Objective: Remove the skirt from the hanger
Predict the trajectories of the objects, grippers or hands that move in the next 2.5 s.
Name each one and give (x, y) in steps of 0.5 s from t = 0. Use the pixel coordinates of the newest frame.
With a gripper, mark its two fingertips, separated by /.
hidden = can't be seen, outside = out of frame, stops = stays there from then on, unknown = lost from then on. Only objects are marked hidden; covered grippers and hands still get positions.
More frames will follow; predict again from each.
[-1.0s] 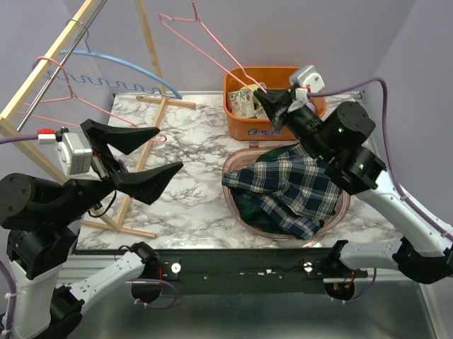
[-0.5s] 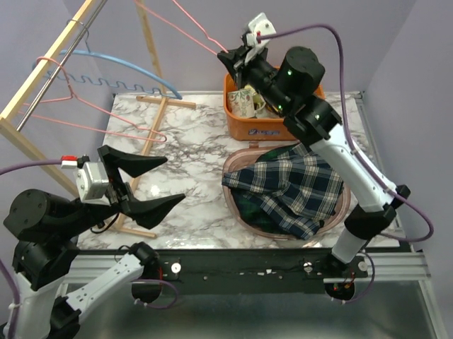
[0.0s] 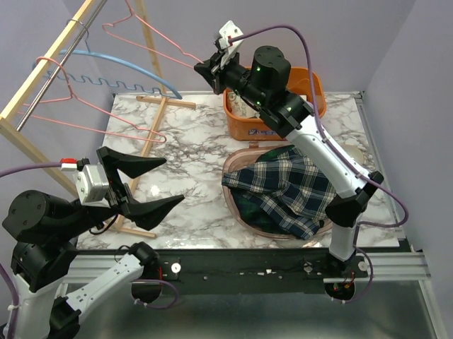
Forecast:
pink wire hanger: (147, 35) (127, 41) (122, 47) (122, 48) (118, 47) (116, 47)
robot's left gripper: (167, 158)/(185, 193) (167, 157)/(185, 193) (168, 157)/(186, 192) (158, 136)/(183, 163) (163, 133)/(189, 150) unknown
robot's right gripper: (194, 66)/(194, 66) (174, 70)/(174, 70) (173, 81)/(188, 68) (246, 99)/(271, 89) (293, 144)/(313, 139) unknown

